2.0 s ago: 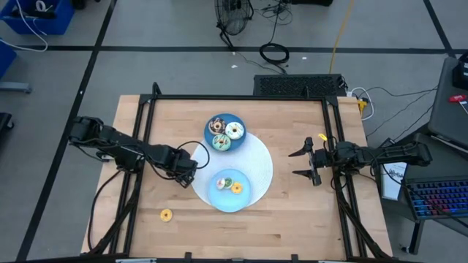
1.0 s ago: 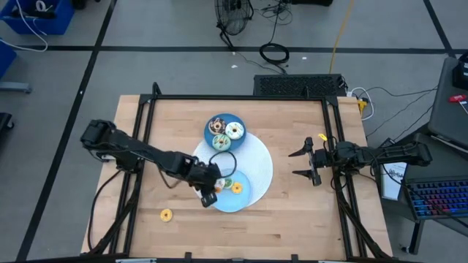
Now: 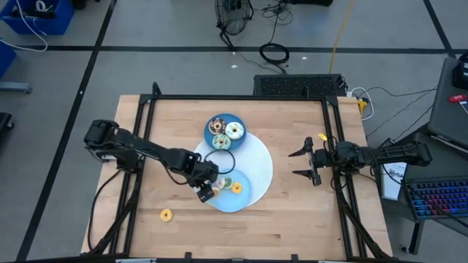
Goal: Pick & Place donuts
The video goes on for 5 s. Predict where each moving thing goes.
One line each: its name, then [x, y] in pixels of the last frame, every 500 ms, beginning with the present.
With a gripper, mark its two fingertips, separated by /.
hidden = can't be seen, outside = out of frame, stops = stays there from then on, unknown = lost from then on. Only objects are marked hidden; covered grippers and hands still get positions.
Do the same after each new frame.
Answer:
robot's left gripper: [203, 185]/[208, 194] [184, 197]/[192, 205] [165, 214]/[175, 220] [161, 212]/[170, 218] [162, 211]/[172, 217] [161, 211]/[171, 217] [163, 213]/[171, 220] [190, 212]/[191, 212] [222, 194]/[222, 194] [230, 195]/[230, 195] [230, 199]/[230, 201]

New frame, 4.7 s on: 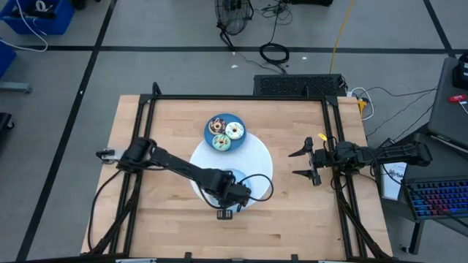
small yellow donut: hidden hidden hidden hidden hidden [266, 194] [275, 183] [281, 170] stops
robot's left gripper: [230, 198]/[230, 198] [230, 197]/[231, 202] [229, 193]/[232, 207] [236, 194]/[238, 210] [238, 193]/[240, 209] [256, 193]/[252, 210] [275, 180]/[272, 198] [282, 172]/[278, 189] [282, 168]/[279, 185] [282, 166]/[279, 183] [281, 161]/[279, 179]
robot's right gripper: [291, 171]/[289, 157] [291, 171]/[289, 157] [291, 171]/[289, 157] [291, 171]/[289, 157] [292, 171]/[289, 157] [291, 171]/[289, 157] [294, 165]/[292, 151] [288, 168]/[286, 154] [283, 169]/[282, 155] [282, 169]/[280, 160] [281, 165]/[281, 164]

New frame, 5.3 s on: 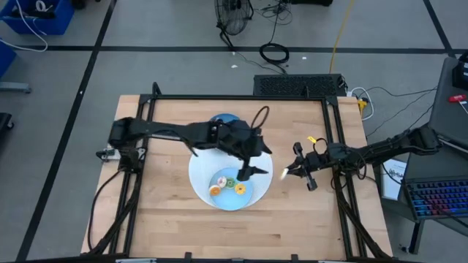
small yellow donut: [284, 174] [284, 177] [284, 175] [283, 174] [272, 181] [252, 189] [233, 195] [232, 200] [232, 206] [239, 215] [238, 216]
robot's left gripper: [273, 153]/[269, 171] [237, 151]/[237, 169] [194, 138]/[195, 155] [181, 137]/[182, 153] stops
robot's right gripper: [283, 171]/[283, 171] [284, 174]/[284, 174] [283, 172]/[283, 172] [283, 172]/[283, 172] [275, 173]/[275, 173] [246, 201]/[246, 201] [232, 193]/[232, 193] [232, 198]/[230, 190] [231, 201]/[230, 187] [237, 201]/[235, 188] [240, 212]/[237, 199]

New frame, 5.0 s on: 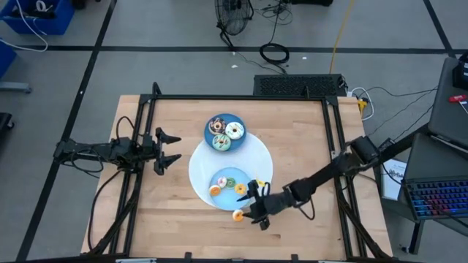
small yellow donut: [238, 216] [238, 216] [233, 211] [228, 206] [223, 201] stops
robot's right gripper: [240, 212]/[237, 199] [237, 223]/[233, 210] [238, 218]/[236, 211] [236, 216]/[236, 216] [231, 203]/[231, 203] [234, 198]/[234, 197] [268, 179]/[268, 170] [289, 163]/[290, 156] [294, 167]/[293, 159] [293, 158]/[293, 151] [292, 158]/[293, 151]

